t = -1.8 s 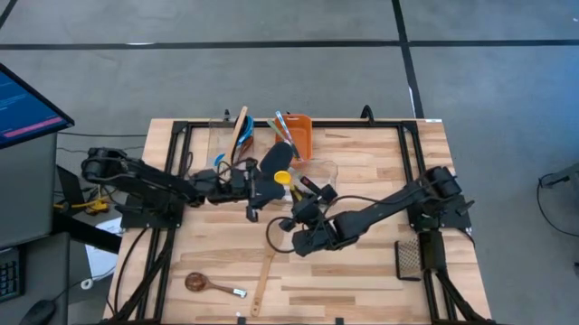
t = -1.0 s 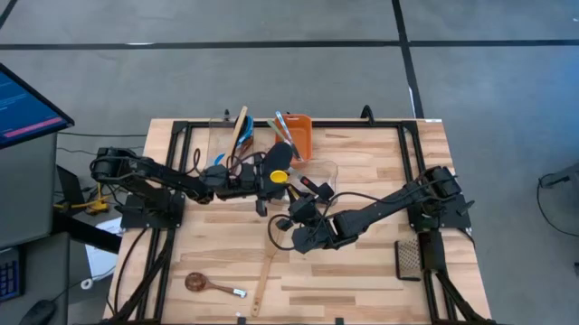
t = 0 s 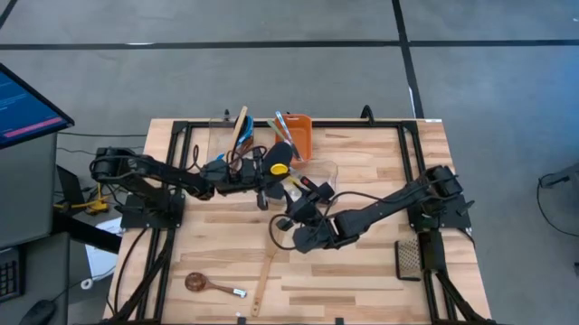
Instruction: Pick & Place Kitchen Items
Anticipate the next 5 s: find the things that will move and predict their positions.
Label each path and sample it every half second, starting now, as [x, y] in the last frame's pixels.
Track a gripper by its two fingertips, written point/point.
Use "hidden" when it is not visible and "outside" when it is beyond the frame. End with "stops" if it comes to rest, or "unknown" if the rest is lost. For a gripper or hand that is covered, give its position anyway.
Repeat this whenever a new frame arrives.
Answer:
yellow plastic spoon: [286, 175] [272, 165] [262, 157] [254, 150] [246, 143] [245, 141] [247, 143] stops
robot's left gripper: [290, 174]/[290, 174] [285, 167]/[285, 167] [247, 137]/[247, 137] [240, 129]/[241, 129] [248, 135]/[248, 135] [250, 141]/[250, 141] [247, 140]/[249, 141] [244, 131]/[249, 135] [237, 124]/[239, 128] [244, 147]/[244, 152] [247, 176]/[246, 180]
robot's right gripper: [286, 189]/[293, 183] [293, 202]/[307, 188] [312, 212]/[321, 202] [328, 208]/[328, 207] [328, 210]/[328, 210] [328, 212]/[328, 212] [328, 213]/[328, 213] [328, 214]/[328, 214] stops

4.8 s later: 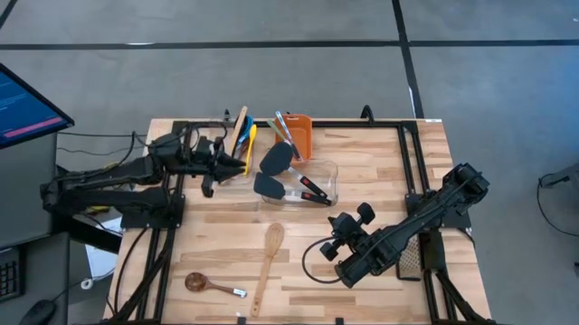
robot's left gripper: [247, 164]/[246, 169] [244, 205]/[243, 207] [225, 246]/[225, 246] [221, 246]/[220, 246] [225, 273]/[225, 273] [217, 294]/[216, 294] [209, 303]/[209, 303] [214, 295]/[214, 295] [213, 287]/[211, 294] [218, 282]/[215, 293] [222, 281]/[219, 291]
robot's right gripper: [329, 218]/[329, 218] [328, 218]/[328, 218] [328, 218]/[328, 218] [328, 218]/[328, 218] [325, 221]/[325, 221] [322, 229]/[322, 229] [317, 232]/[317, 232] stops

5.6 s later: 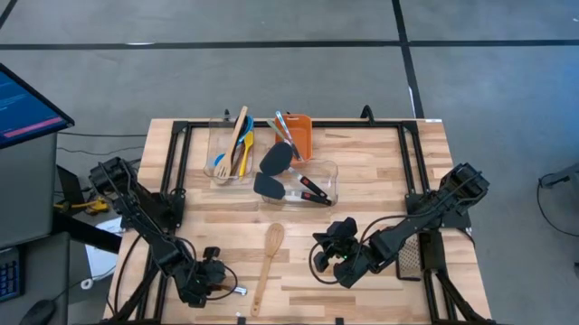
dark brown wooden spoon: [210, 284] [215, 273] [216, 270] [216, 270] [216, 271] [217, 273] [217, 278] [219, 279] [222, 277] [225, 270] [231, 247]
robot's left gripper: [221, 278]/[219, 289] [229, 269]/[226, 279] [233, 264]/[231, 275] [233, 265]/[230, 276] [231, 271]/[230, 276] [230, 277]/[230, 278] [231, 283]/[230, 284] [234, 287]/[233, 288] [238, 287]/[238, 288] [242, 278]/[242, 279] [249, 253]/[249, 254]

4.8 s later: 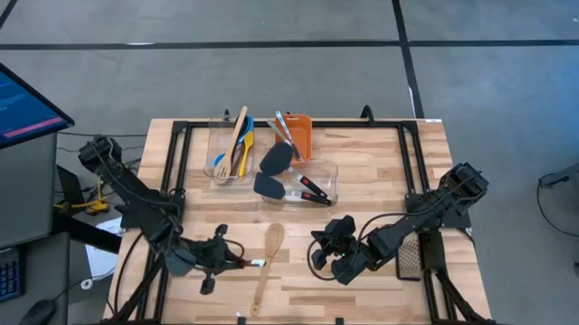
dark brown wooden spoon: [226, 263] [239, 224] [244, 161] [236, 143] [237, 144] [239, 152] stops
robot's left gripper: [245, 266]/[244, 267] [258, 224]/[258, 225] [261, 155]/[261, 156] [247, 127]/[248, 127] [239, 128]/[239, 128] [247, 138]/[247, 138] [247, 143]/[248, 144] [246, 143]/[249, 145] [254, 145]/[258, 147] [256, 144]/[258, 147] [256, 152]/[257, 156]

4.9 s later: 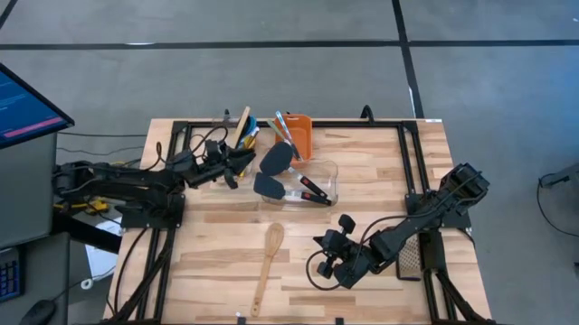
light wooden spoon: [268, 264] [268, 264] [268, 264] [268, 264] [268, 264] [268, 264] [268, 264] [267, 263] [266, 262] [272, 263] [282, 265]
robot's left gripper: [255, 150]/[256, 154] [256, 153]/[257, 157] [256, 153]/[257, 157] [259, 167]/[259, 172] [253, 215]/[253, 215] [244, 236]/[244, 236] [237, 259]/[237, 260] [222, 278]/[222, 278] stops
robot's right gripper: [314, 238]/[314, 238] [314, 238]/[314, 238] [314, 239]/[314, 239] [312, 233]/[312, 233] [308, 223]/[308, 223] [293, 238]/[293, 238] [274, 247]/[274, 247] [271, 233]/[271, 233] [280, 232]/[280, 232] [291, 243]/[291, 243] [307, 249]/[307, 249]

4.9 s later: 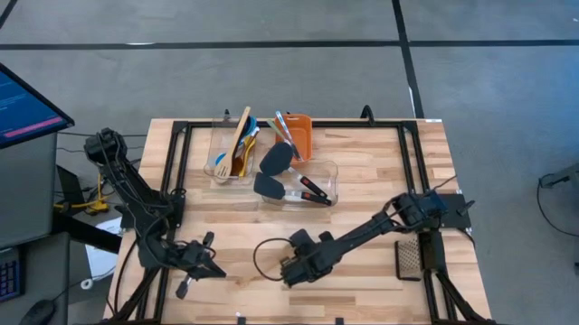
robot's left gripper: [225, 277]/[225, 277] [219, 283]/[219, 283] [230, 277]/[230, 277] [250, 268]/[250, 268] [252, 271]/[252, 271] [253, 265]/[253, 275] [252, 257]/[255, 274] [254, 255]/[257, 270] [256, 260]/[257, 263] stops
robot's right gripper: [302, 250]/[302, 250] [316, 250]/[316, 250] [319, 249]/[319, 249] [318, 247]/[318, 247] [318, 246]/[318, 246] [317, 246]/[317, 246] [314, 245]/[314, 245] stops

